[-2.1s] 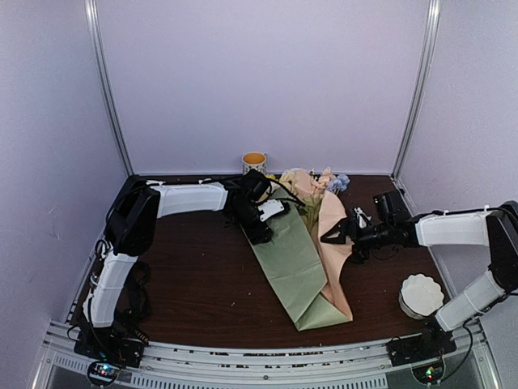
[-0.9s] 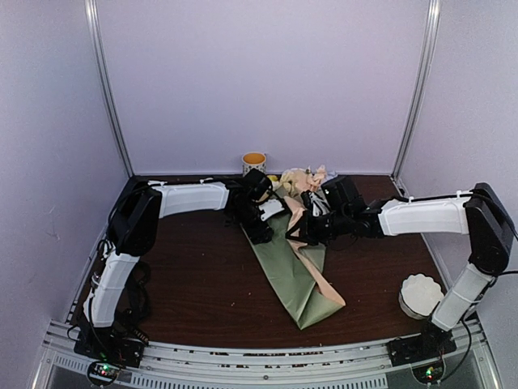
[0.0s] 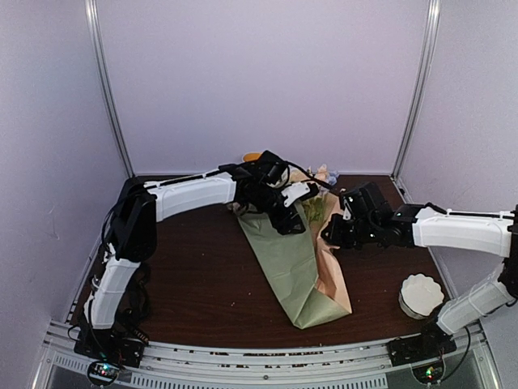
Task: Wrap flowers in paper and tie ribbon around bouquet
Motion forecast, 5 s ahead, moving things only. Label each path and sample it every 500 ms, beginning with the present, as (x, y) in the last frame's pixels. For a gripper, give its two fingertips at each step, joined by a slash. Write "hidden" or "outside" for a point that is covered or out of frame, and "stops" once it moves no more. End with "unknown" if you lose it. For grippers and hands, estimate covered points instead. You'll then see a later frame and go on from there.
green and peach wrapping paper: (297, 258) (297, 258) (294, 255) (291, 253) (288, 251) (288, 251) (288, 251) (287, 251) stops
robot's left gripper: (295, 215)/(303, 232) (294, 236)/(302, 250) (289, 235)/(298, 246) (279, 229)/(289, 239) (269, 229)/(279, 238) (250, 215)/(260, 221) (248, 213)/(254, 220) (255, 223)/(255, 223) (255, 223)/(256, 223) (251, 225)/(252, 225) (251, 225)/(252, 225)
robot's right gripper: (323, 234)/(326, 235) (316, 220)/(318, 220) (280, 251)/(285, 251) (264, 259)/(288, 256) (256, 240)/(277, 240) (254, 250)/(275, 250) (254, 250)/(275, 251) (256, 253)/(277, 253) (274, 271)/(303, 258) (292, 291)/(318, 267) (254, 279)/(262, 269)

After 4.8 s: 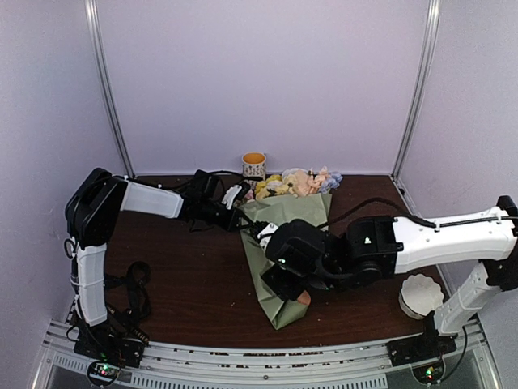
green and peach wrapping paper: (285, 250) (284, 249) (283, 248) (282, 247) (280, 248) (277, 249) (276, 249) (276, 249) (282, 248) (290, 247) (298, 246)
robot's left gripper: (251, 225)/(252, 225) (251, 225)/(251, 225) (247, 223)/(248, 223) (247, 225)/(247, 225) (246, 228)/(246, 228) (247, 231)/(248, 231) (246, 228)/(246, 228) (246, 227)/(247, 228) (246, 229)/(246, 229) (256, 232)/(256, 232) (263, 231)/(263, 231)
robot's right gripper: (266, 278)/(287, 256) (273, 301)/(273, 300) (292, 332)/(292, 332) (268, 308)/(281, 288) (279, 308)/(284, 302) (272, 324)/(273, 322) (278, 312)/(289, 294) (315, 234)/(336, 242) (300, 237)/(306, 241) (324, 237)/(325, 238) (331, 225)/(339, 227)

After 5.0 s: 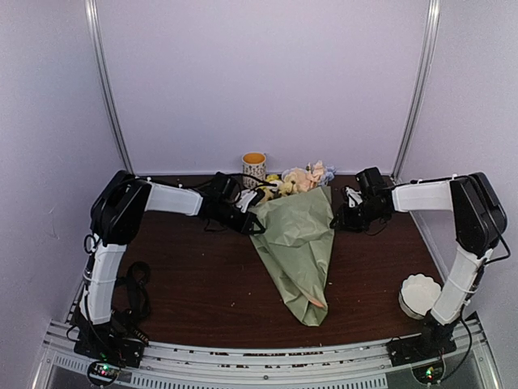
robot's right gripper: (331, 225)/(339, 227) (308, 258)/(314, 255) (299, 316)/(300, 315) (294, 317)/(299, 312) (310, 311)/(312, 310) (305, 326)/(307, 323) (313, 308)/(315, 306) (309, 332)/(310, 331) (314, 280)/(327, 278) (311, 263)/(331, 271) (302, 258)/(313, 264)

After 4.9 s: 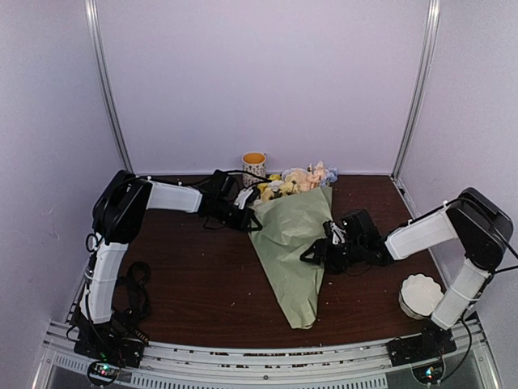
black ribbon with gold lettering: (128, 297) (128, 297) (128, 297) (128, 297) (128, 297) (128, 297) (143, 281) (170, 252) (184, 248) (188, 264) (192, 280)
robot's left gripper: (260, 228)/(261, 228) (260, 228)/(260, 228) (252, 227)/(259, 228) (232, 211)/(245, 215) (153, 253)/(173, 256) (120, 267)/(137, 263) (135, 268)/(135, 268) (163, 160)/(163, 160) (235, 219)/(236, 219) (226, 268)/(226, 268) (265, 318)/(263, 320)

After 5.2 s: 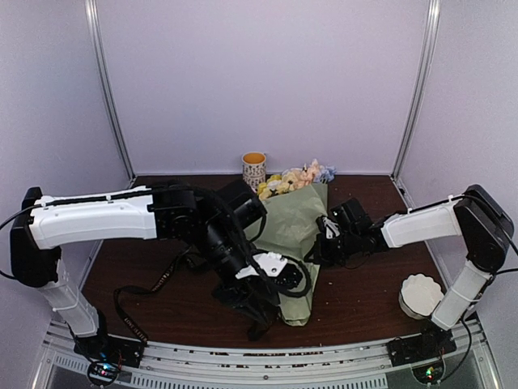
black ribbon with gold lettering: (194, 288) (202, 290) (209, 292) (209, 292) (209, 292) (208, 295) (207, 297) (207, 297) (207, 297) (207, 297) (212, 297)
robot's left gripper: (278, 304)/(265, 322) (267, 232)/(274, 257) (236, 233)/(257, 231) (239, 230)/(257, 226) (251, 231)/(259, 228) (243, 244)/(259, 237) (258, 246)/(265, 243) (261, 244)/(261, 244) stops
robot's right gripper: (305, 260)/(305, 260) (305, 259)/(305, 259) (305, 259)/(305, 259) (304, 259)/(304, 259) (304, 258)/(304, 258) (303, 255)/(303, 255) (302, 254)/(302, 254) (301, 253)/(304, 254) (301, 268)/(313, 263) (287, 344)/(299, 327) (288, 344)/(295, 334)

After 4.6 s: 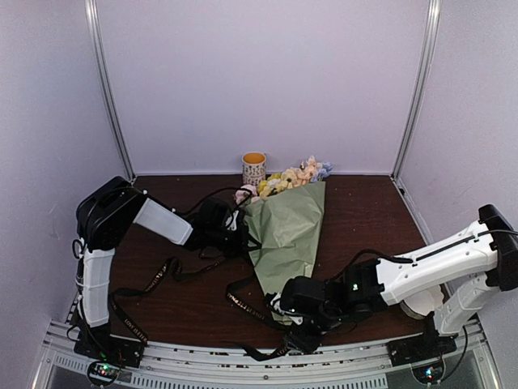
black ribbon with gold lettering: (207, 297) (212, 297) (217, 297) (222, 297) (236, 304) (251, 310) (255, 312) stops
robot's left gripper: (259, 247)/(260, 247) (259, 247)/(260, 247) (257, 246)/(258, 246) (257, 246)/(258, 245) (257, 245)/(257, 245) (257, 245)/(257, 245) (257, 245)/(257, 245) (258, 245)/(258, 245) (245, 244)/(256, 238) (239, 283)/(252, 297) (227, 312)/(229, 317)
robot's right gripper: (287, 345)/(299, 327) (290, 343)/(295, 335) (323, 329)/(323, 329) (367, 255)/(368, 255) (387, 191)/(387, 191) (358, 219)/(384, 218) (302, 250)/(324, 260) (291, 254)/(297, 259) (293, 257)/(293, 257) (295, 259)/(295, 260) (296, 261)/(296, 261)

